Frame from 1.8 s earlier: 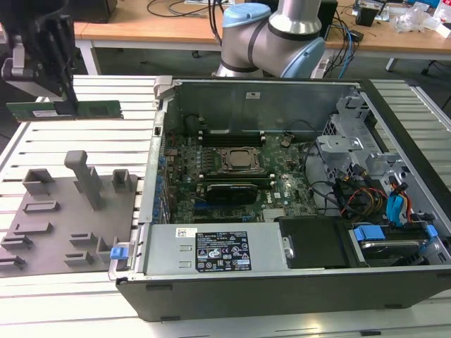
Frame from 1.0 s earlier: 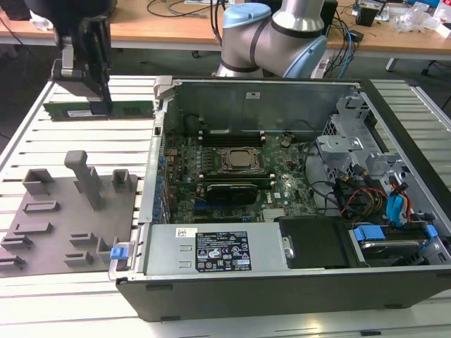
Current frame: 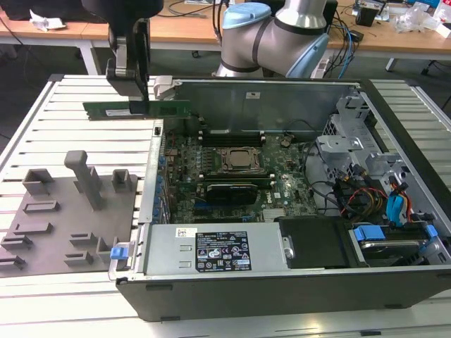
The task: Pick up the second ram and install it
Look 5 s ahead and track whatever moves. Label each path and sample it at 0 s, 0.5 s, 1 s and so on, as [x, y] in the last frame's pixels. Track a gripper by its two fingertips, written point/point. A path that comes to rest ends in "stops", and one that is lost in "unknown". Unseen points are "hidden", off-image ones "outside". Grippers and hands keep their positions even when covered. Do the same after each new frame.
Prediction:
green RAM stick: [137, 110] [147, 111] [156, 112] [165, 113] [178, 112] [191, 111] [204, 110] [216, 109] [228, 110] [239, 111] [249, 113]
gripper: [116, 136]/[116, 139] [127, 134]/[127, 137] [138, 136]/[138, 138] [147, 137]/[147, 139] [156, 135]/[156, 137] [172, 130]/[172, 132] [190, 128]/[190, 130] [205, 127]/[205, 129] [218, 127]/[218, 129] [228, 127]/[228, 129] [239, 128]/[239, 130]

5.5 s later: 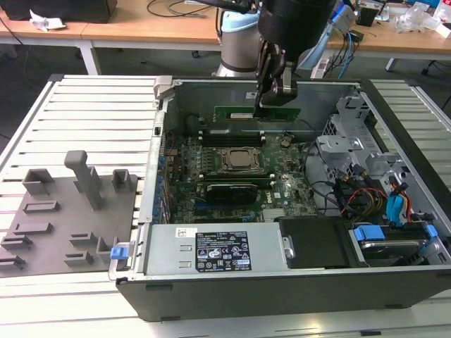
green RAM stick: [256, 114] [261, 116] [265, 117] [268, 121] [267, 125] [266, 128] [266, 129] [265, 126] [264, 123] [263, 125] [263, 128]
gripper: [247, 129]/[248, 131] [254, 130]/[254, 132] [258, 131]/[258, 133] [260, 135]/[261, 137] [259, 140]/[260, 142] [258, 142]/[259, 144] [258, 142]/[259, 144] [258, 142]/[259, 144] [256, 134]/[257, 136] [256, 137]/[256, 139] [256, 140]/[256, 142]

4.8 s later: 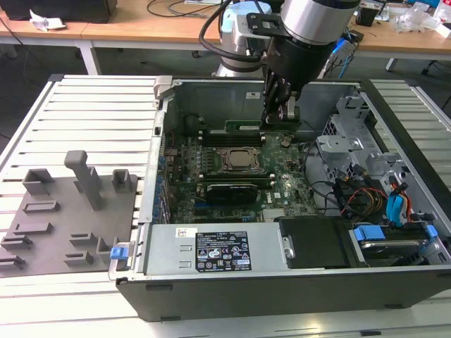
green RAM stick: [263, 127] [262, 129] [262, 132] [261, 135] [259, 135] [257, 138] [256, 141] [256, 144] stops
gripper: [256, 139]/[256, 141] [256, 142]/[256, 144] [255, 145]/[256, 147] [255, 148]/[255, 149] [253, 148]/[253, 150] [251, 150]/[251, 152] [250, 155]/[250, 157] [250, 158]/[250, 160] stops

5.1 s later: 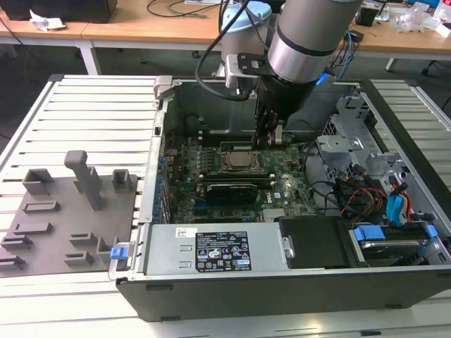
green RAM stick: [255, 146] [255, 147] [255, 149] [255, 151] [254, 154] [253, 157] [253, 159] [250, 161] [247, 163] [246, 164] [244, 165]
gripper: [250, 160]/[250, 162] [250, 161]/[250, 163] [249, 162]/[250, 164] [249, 165]/[249, 166] [249, 166]/[249, 168] [249, 171]/[249, 173] [248, 172]/[248, 174] [242, 174]/[242, 176] [241, 176]/[241, 178] [239, 178]/[240, 179] [236, 181]/[237, 183]

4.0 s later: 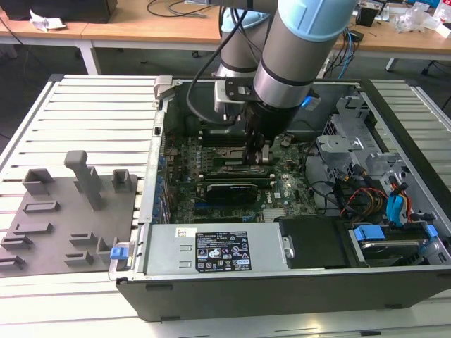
green RAM stick: [247, 163] [246, 164] [244, 165] [243, 166] [241, 168] [240, 168] [238, 169] stops
gripper: [241, 176]/[241, 178] [239, 178]/[240, 179] [236, 181]/[237, 183] [236, 183]/[236, 185] [236, 183]/[236, 184] [235, 181]/[235, 183] [234, 183]/[234, 184] [233, 185]/[233, 187] stops

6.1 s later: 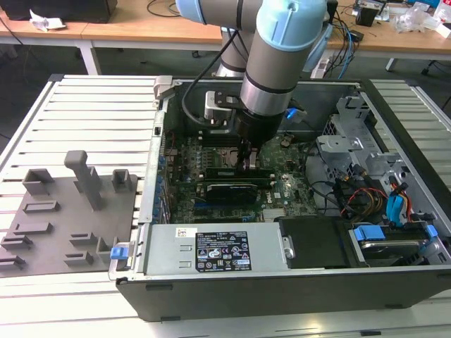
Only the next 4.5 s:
gripper: [234, 187]/[234, 189] [234, 188]/[234, 190] [234, 189]/[234, 190] [234, 185]/[234, 190] [234, 171]/[234, 176] [235, 171]/[235, 171] [241, 171]/[242, 171] [243, 171]/[243, 171] [254, 174]/[254, 174] [258, 180]/[258, 180]

